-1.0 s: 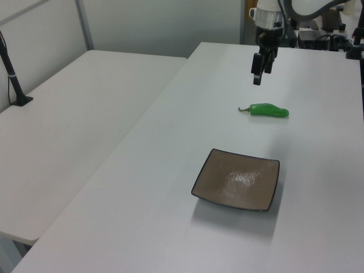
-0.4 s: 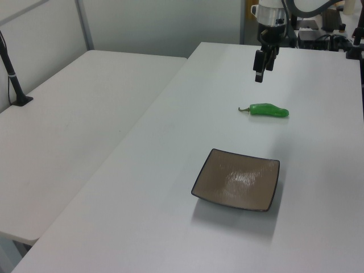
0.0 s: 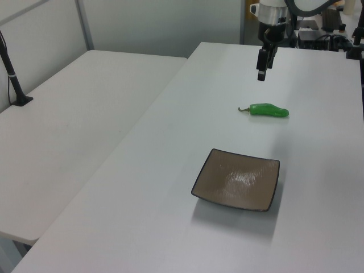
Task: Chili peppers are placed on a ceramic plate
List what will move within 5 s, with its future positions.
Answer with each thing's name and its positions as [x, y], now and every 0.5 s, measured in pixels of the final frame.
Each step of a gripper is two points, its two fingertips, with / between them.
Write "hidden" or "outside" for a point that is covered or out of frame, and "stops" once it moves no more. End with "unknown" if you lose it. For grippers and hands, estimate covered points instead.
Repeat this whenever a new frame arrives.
green chili pepper: [267, 110] [267, 110] [267, 110] [267, 110] [267, 110] [267, 110] [266, 108] [267, 100] [263, 95] [253, 98] [246, 117]
gripper: [269, 69]/[262, 81] [271, 66]/[265, 80] [271, 75]/[267, 90] [269, 84]/[266, 99] [266, 96]/[265, 111] [268, 102]/[266, 115] [267, 106]/[266, 112] [266, 99]/[266, 105] [265, 94]/[264, 99] [253, 96]/[251, 101] [248, 119]/[245, 123]

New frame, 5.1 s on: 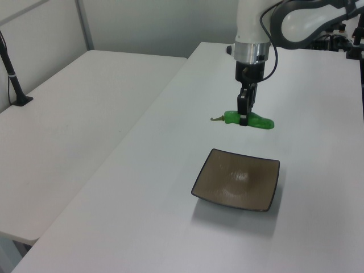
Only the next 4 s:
green chili pepper: [246, 120] [233, 150] [232, 181] stops
gripper: [247, 121]/[244, 125] [234, 150]/[231, 154] [237, 151]/[229, 162] [245, 137]/[240, 153] [259, 100]/[256, 117] [272, 68]/[266, 83] [279, 60]/[272, 73] [281, 62]/[274, 74] [280, 65]/[273, 76]

